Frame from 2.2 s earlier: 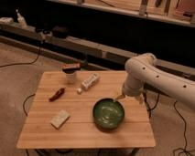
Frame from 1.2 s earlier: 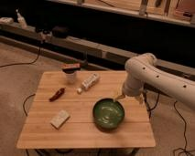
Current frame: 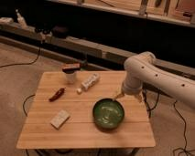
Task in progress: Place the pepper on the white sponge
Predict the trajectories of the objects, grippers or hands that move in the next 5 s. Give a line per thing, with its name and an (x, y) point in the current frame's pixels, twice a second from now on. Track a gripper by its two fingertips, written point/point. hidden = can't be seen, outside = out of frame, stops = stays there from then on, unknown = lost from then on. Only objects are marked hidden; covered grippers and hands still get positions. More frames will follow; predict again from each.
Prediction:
robot's right gripper: (138, 104)/(115, 102) (118, 91)/(96, 93) (101, 86)/(81, 93) (102, 86)/(82, 92) (93, 83)/(73, 84) (84, 83)/(65, 81) (84, 84)/(64, 82) (74, 81)/(55, 76) (69, 84)/(51, 77) (65, 86)/(48, 79) (66, 85)/(49, 79)

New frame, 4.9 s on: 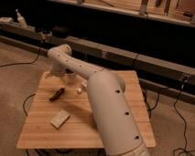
dark red chili pepper: (58, 94) (58, 94) (58, 94) (58, 94) (54, 96) (51, 98) (51, 102) (52, 105) (56, 112) (59, 116) (59, 117)
robot's right gripper: (66, 85)/(48, 79) (69, 87)/(53, 80) (66, 95)/(50, 87) (66, 98)/(53, 92) (63, 96)/(57, 93) (57, 96)/(50, 93) (56, 101)/(49, 99) (56, 105)/(49, 103) (61, 111)/(54, 108) (64, 116)/(57, 113) (64, 117)/(57, 113)

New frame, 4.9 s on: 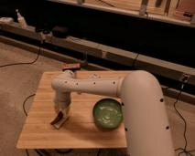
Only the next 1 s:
dark red chili pepper: (59, 117) (59, 117) (65, 122)
robot's right gripper: (64, 117)/(57, 113) (68, 120)/(52, 111) (69, 119)/(51, 111)

